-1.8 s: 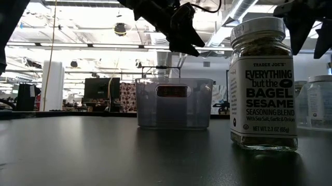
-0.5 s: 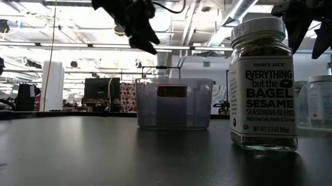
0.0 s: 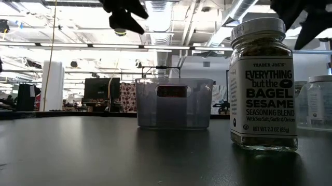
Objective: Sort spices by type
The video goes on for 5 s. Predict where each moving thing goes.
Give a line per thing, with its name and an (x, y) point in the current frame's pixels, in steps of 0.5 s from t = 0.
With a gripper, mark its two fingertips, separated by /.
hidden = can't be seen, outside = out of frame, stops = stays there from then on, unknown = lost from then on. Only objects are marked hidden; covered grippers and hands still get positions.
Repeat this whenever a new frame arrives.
robot's left gripper: (144, 33)/(147, 19) (138, 16)/outside stops
robot's right gripper: (279, 37)/(298, 49) outside outside outside outside outside outside outside outside outside outside

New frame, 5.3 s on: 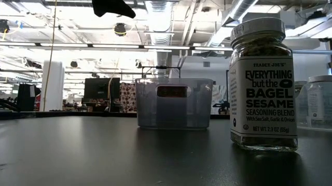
furikake jar with black label and gold lid: hidden hidden hidden hidden (191, 14) (189, 50) (186, 86) stops
robot's left gripper: (135, 16)/outside (135, 14)/outside (131, 16)/outside (101, 11)/outside (87, 28)/(69, 5) (85, 31)/(66, 9) (86, 30)/(66, 9) (86, 30)/(67, 8) (88, 26)/(69, 3) (103, 25)/(85, 1) (161, 9)/outside
robot's right gripper: outside outside outside outside outside/(209, 15) (181, 38)/(204, 58) (167, 36)/(201, 61) outside/(206, 23) outside/(208, 3) outside outside

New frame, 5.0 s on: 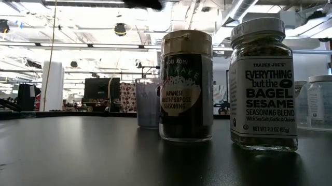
furikake jar with black label and gold lid: (186, 86) (186, 86) (186, 86) (186, 86) (187, 85) (188, 85) (175, 83) (140, 52) (63, 16) (22, 0) hidden
robot's left gripper: (161, 9)/outside (213, 1)/outside (216, 38)/(204, 12) (190, 62)/(169, 45) (193, 73)/(166, 62) (196, 87)/(170, 79) (193, 86)/(173, 79) (144, 60)/(136, 42) (88, 25)/(68, 4) (13, 7)/outside outside
robot's right gripper: outside outside outside outside outside outside outside outside outside/(329, 21) outside/(313, 27) outside/(314, 26)

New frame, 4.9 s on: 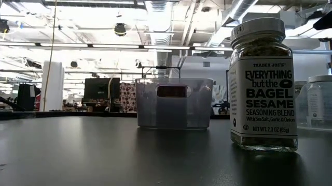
robot's left gripper: outside outside outside outside outside outside outside outside outside outside (42, 15)/outside
robot's right gripper: outside/(313, 26) outside/(303, 29) outside/(299, 31) outside/(300, 30) outside/(300, 30) outside/(300, 30) outside/(300, 30) outside/(300, 30) outside/(300, 30) outside/(296, 24) outside/(272, 30)

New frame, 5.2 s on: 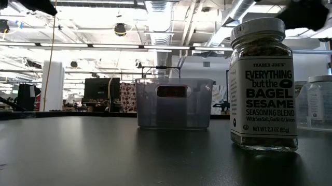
Everything but the Bagel seasoning jar with white lid: (263, 85) (263, 85) (263, 85) (263, 85) (262, 85) (263, 85) (271, 66) (284, 33) (295, 14) (298, 49) (300, 78)
robot's left gripper: (52, 13)/outside (74, 32)/outside (69, 29)/outside (65, 36)/(16, 1) (65, 36)/(16, 1) (65, 36)/(16, 1) (64, 36)/(16, 1) (63, 37)/outside (69, 40)/(38, 3) (72, 41)/(45, 6) (80, 41)/(57, 12)
robot's right gripper: outside/(258, 31) outside outside (243, 11)/(229, 47) (242, 61)/(231, 79) (247, 76)/(240, 90) (256, 77)/(246, 87) (282, 13)/(266, 28) (305, 10)/(290, 19) (311, 53)/(297, 58) (306, 79)/(293, 82)

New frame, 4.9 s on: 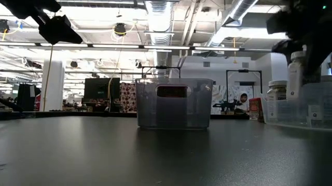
Everything but the Bagel seasoning jar with white lid: (300, 76) (299, 85) (299, 87) (297, 89) (292, 95) (291, 98) stops
robot's right gripper: (307, 75)/(294, 78) (305, 87)/(293, 89) (304, 88)/(293, 91) (305, 85)/(293, 89) (305, 98)/(294, 100) (297, 98)/(287, 100) (296, 98)/(286, 100) (297, 98)/(287, 100) (300, 96)/(290, 97) stops

